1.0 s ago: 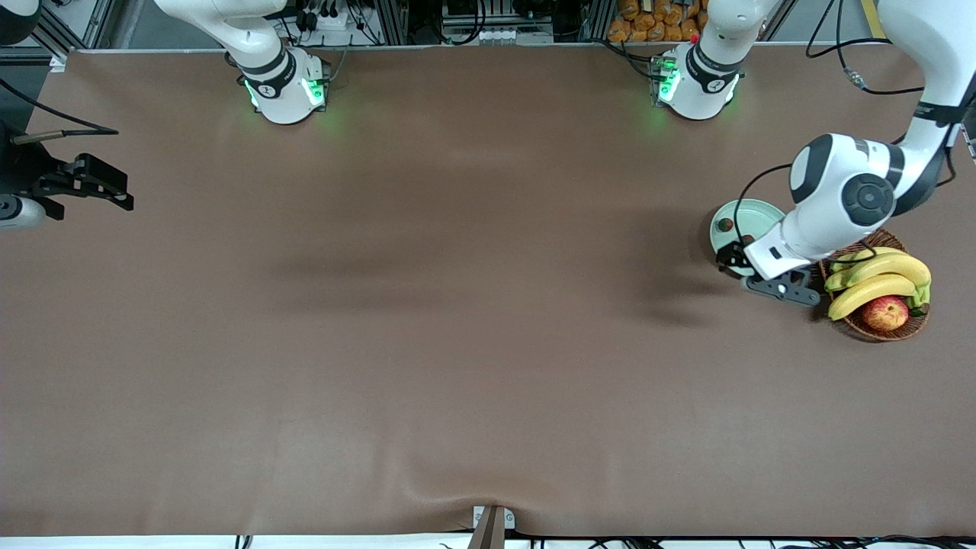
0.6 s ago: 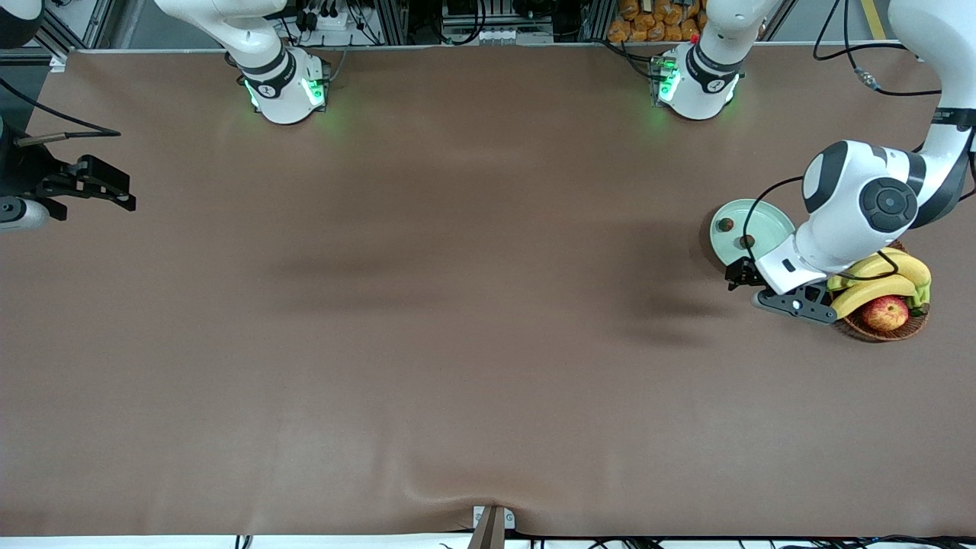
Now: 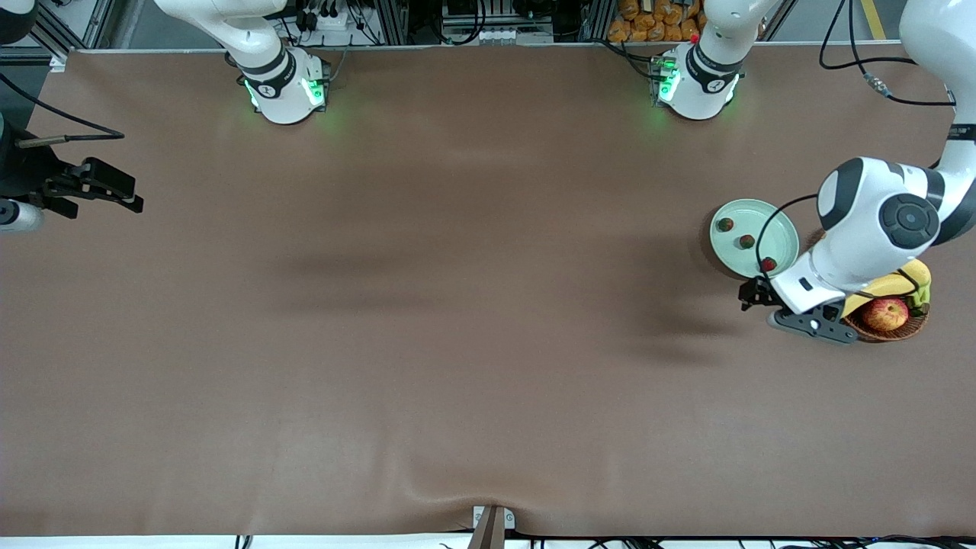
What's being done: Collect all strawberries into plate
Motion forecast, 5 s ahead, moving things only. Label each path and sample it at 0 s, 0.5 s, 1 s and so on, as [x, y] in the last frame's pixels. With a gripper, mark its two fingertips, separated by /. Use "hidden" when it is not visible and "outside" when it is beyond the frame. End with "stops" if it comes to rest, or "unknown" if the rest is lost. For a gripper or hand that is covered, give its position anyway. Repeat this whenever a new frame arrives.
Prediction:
robot's left gripper: [746, 307]/[792, 320] [762, 340]/[812, 352] [765, 357]/[819, 365] [772, 324]/[831, 330] [771, 275]/[834, 281] [798, 249]/[863, 252] [818, 245]/[883, 243] [835, 253]/[903, 252] [842, 254]/[907, 252] stops
robot's right gripper: [79, 212]/[139, 207] [56, 210]/[114, 209] [47, 209]/[105, 209] [48, 209]/[106, 208] stops

